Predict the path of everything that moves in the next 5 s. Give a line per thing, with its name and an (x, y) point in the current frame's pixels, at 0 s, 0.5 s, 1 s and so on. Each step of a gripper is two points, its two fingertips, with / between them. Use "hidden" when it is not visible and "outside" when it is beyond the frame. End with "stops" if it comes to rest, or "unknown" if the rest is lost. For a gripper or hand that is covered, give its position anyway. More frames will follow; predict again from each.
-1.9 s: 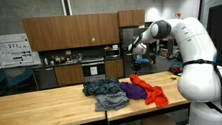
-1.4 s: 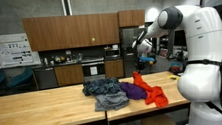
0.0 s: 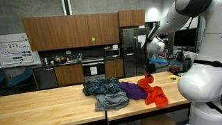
orange cloth: (153, 91) (154, 91) (154, 91) (155, 91) (155, 91) (156, 92) (157, 93) (158, 95) (159, 97) stops
gripper: (148, 78)/(148, 78) (151, 78)/(151, 78) (152, 77)/(152, 77) (153, 77)/(153, 77) (154, 78)/(154, 78) (157, 79)/(157, 79) (162, 80)/(162, 80) (162, 80)/(162, 80) (165, 80)/(159, 79) (166, 77)/(155, 77) (159, 77)/(150, 77)

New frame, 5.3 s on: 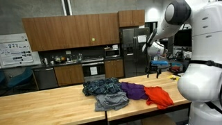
orange cloth: (159, 97) (159, 97) (159, 97) (159, 97) (159, 97) (159, 97) (159, 97) (159, 97) (158, 97) (156, 97) (153, 96)
gripper: (157, 78)/(148, 78) (157, 81)/(148, 80) (155, 82)/(147, 81) (155, 81)/(147, 80) (155, 82)/(147, 80) (155, 82)/(147, 80) (156, 84)/(148, 83) (163, 88)/(155, 90) (166, 89)/(158, 91) (151, 90)/(145, 92) (141, 91)/(139, 92)

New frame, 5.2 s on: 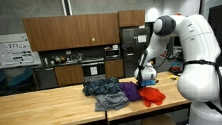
orange cloth: (152, 96) (154, 94) (159, 90) (159, 87) (157, 85) stops
gripper: (141, 91)/(139, 91) (151, 88)/(149, 87) (162, 83)/(160, 82) (157, 79)/(155, 79) (156, 76)/(155, 76) (157, 76)/(154, 75) (160, 76)/(153, 74) (164, 82)/(156, 81) (178, 79)/(169, 78) (176, 84)/(168, 85) (161, 76)/(154, 79)

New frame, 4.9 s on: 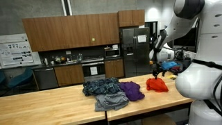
gripper: (163, 77)/(157, 80) (152, 73)/(146, 76) (158, 77)/(151, 78) (159, 77)/(152, 78) (157, 77)/(151, 78) (158, 77)/(151, 78) (158, 77)/(151, 78) (161, 77)/(155, 78) (160, 77)/(153, 77) (157, 81)/(153, 81) (155, 82)/(155, 82)

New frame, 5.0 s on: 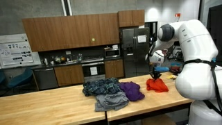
gripper: (155, 82)/(155, 82) (157, 84)/(157, 84) (158, 83)/(157, 83) (160, 80)/(157, 80) (165, 75)/(159, 76) (168, 70)/(161, 71) (167, 71)/(160, 71) (164, 76)/(157, 76) (162, 79)/(155, 80) (161, 82)/(154, 83) (162, 82)/(155, 83)

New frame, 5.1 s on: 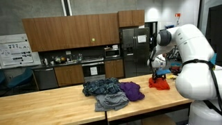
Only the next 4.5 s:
orange cloth: (159, 84) (158, 83) (159, 83) (159, 83) (160, 83) (161, 83) (161, 83) (160, 82) (156, 82) (149, 81)
gripper: (163, 82)/(156, 83) (161, 82)/(154, 83) (161, 79)/(154, 81) (161, 79)/(154, 81) (163, 81)/(156, 82) (161, 81)/(157, 82) (160, 82)/(159, 82) (160, 81)/(158, 82) (154, 80)/(152, 80) (147, 79)/(146, 80)

